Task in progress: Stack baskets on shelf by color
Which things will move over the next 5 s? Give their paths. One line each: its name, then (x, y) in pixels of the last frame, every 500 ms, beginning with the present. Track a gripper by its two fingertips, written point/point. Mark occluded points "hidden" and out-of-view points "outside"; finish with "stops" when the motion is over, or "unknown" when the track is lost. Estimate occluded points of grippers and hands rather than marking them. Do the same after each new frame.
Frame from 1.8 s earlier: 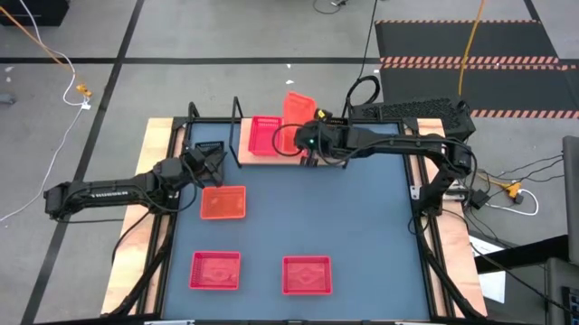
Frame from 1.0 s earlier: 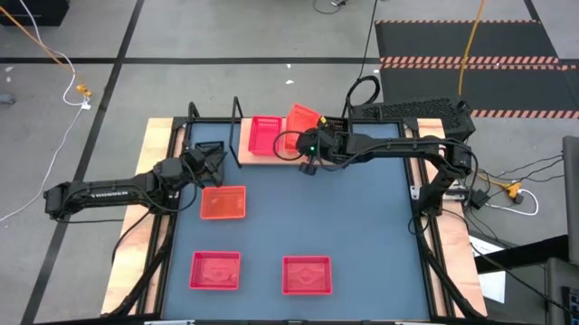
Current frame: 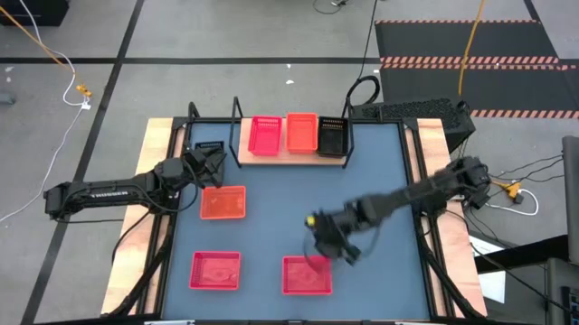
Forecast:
pink basket: (307, 274) (307, 274) (307, 273) (286, 209) (268, 122) (260, 115) (261, 124) (265, 131) stops
robot's right gripper: (319, 252)/(312, 245) (332, 269)/(325, 264) (328, 266)/(322, 262) (302, 253)/(302, 253) (272, 138)/(272, 138) (264, 141)/(264, 141) (267, 146)/(267, 144) (259, 166)/(259, 158) (246, 200)/(242, 195) (245, 216)/(241, 209) (239, 236)/(235, 229)

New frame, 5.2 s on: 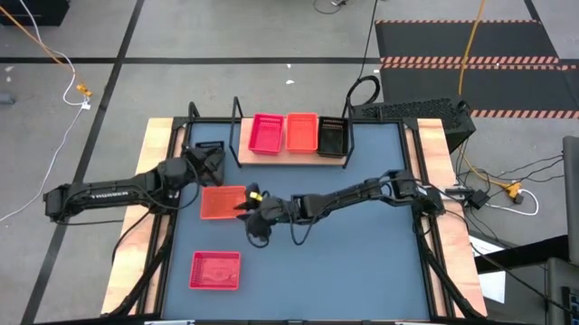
black basket: (208, 161) (208, 161) (208, 161) (208, 161) (209, 160) (214, 163) (217, 165) (213, 162) (209, 148) (213, 155) (223, 190)
robot's left gripper: (220, 148)/(225, 154) (218, 163)/(222, 169) (192, 153)/(200, 154) (186, 158)/(194, 158) (194, 157)/(195, 157) (193, 155)/(203, 156) (205, 155)/(212, 157) (205, 162)/(206, 162) (197, 137)/(197, 137) (204, 132)/(204, 132) (220, 166)/(220, 166)
robot's right gripper: (236, 215)/(234, 207) (256, 201)/(255, 191) (299, 178)/(300, 169) (307, 165)/(309, 156) (307, 165)/(309, 156) (307, 165)/(309, 156) (307, 165)/(309, 156) (307, 165)/(309, 156) (307, 166)/(309, 157) (306, 183)/(306, 173) (307, 193)/(306, 184)

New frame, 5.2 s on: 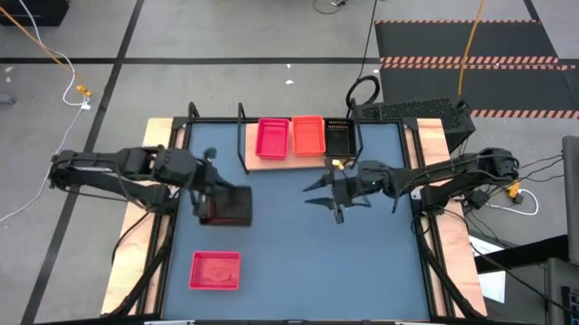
black basket: (226, 206) (251, 223) (252, 217) (253, 212) (256, 209) (261, 208) (265, 212) (275, 198) (290, 175) (312, 143) (335, 118)
robot's left gripper: (234, 186)/(234, 186) (258, 207)/(258, 207) (261, 203)/(261, 203) (262, 197)/(262, 197) (262, 192)/(262, 192) (263, 192)/(263, 192) (270, 197)/(270, 198) (267, 184)/(268, 187) (270, 164)/(273, 174) (265, 153)/(270, 164) (246, 143)/(253, 153)
robot's right gripper: (305, 201)/(303, 191) (291, 221)/(287, 217) (278, 219)/(273, 218) (281, 221)/(276, 219) (288, 218)/(282, 216) (290, 214)/(284, 212) (285, 216)/(280, 215) (292, 211)/(292, 211) (306, 199)/(306, 199) (314, 167)/(314, 167) (330, 136)/(330, 136)

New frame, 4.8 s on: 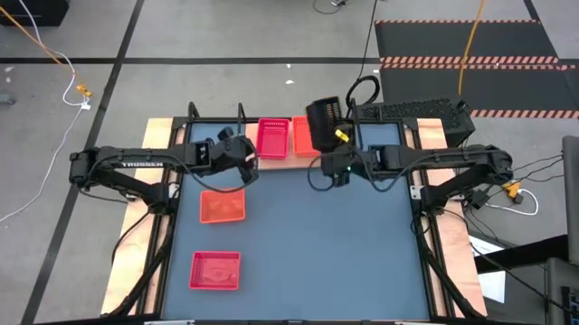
black basket: (326, 124) (340, 120) (342, 131) stops
robot's left gripper: (252, 146)/(258, 156) (247, 143)/(253, 153) (247, 142)/(254, 152) (247, 142)/(254, 152) (242, 148)/(248, 157) (240, 166)/(246, 176) (241, 176)/(245, 186) (239, 194)/(246, 200) (238, 196)/(246, 203) (237, 193)/(243, 201) (219, 161)/(226, 170)
robot's right gripper: (324, 149)/(324, 149) (335, 139)/(335, 139) (336, 150)/(336, 150) (334, 153)/(334, 153) (332, 143)/(335, 135) (340, 159)/(341, 152) (333, 153)/(334, 146) (319, 172)/(319, 165) (316, 183)/(316, 176) (308, 181)/(308, 174) (247, 195)/(245, 189)

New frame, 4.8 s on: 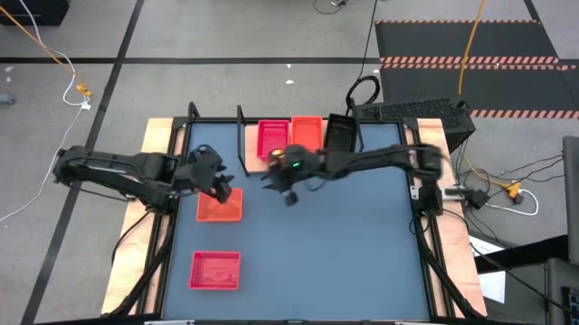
orange basket: (219, 205) (219, 205) (233, 194) (257, 177) (280, 150) (303, 116) (305, 122) (307, 128) stops
robot's left gripper: (227, 168)/(234, 177) (211, 148)/(220, 156) (212, 149)/(222, 156) (209, 147)/(219, 155) (206, 145)/(216, 152) (208, 146)/(218, 153) stops
robot's right gripper: (263, 186)/(261, 180) (243, 207)/(237, 199) (242, 212)/(238, 207) (265, 219)/(265, 219) (295, 149)/(295, 149) (301, 142)/(301, 142) (303, 143)/(303, 143) (305, 144)/(306, 141) (300, 150)/(300, 143) (320, 147)/(320, 140) (331, 157)/(332, 151)

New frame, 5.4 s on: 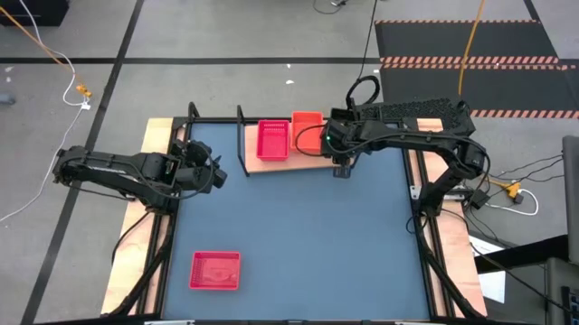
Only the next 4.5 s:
robot's right gripper: (332, 155)/(332, 150) (333, 144)/(334, 137) (330, 145)/(331, 136) (327, 149)/(328, 148) (327, 154)/(327, 152) (328, 151)/(329, 146) (304, 146)/(305, 137) (303, 151)/(304, 142) (305, 157)/(305, 150) (302, 156)/(302, 149)

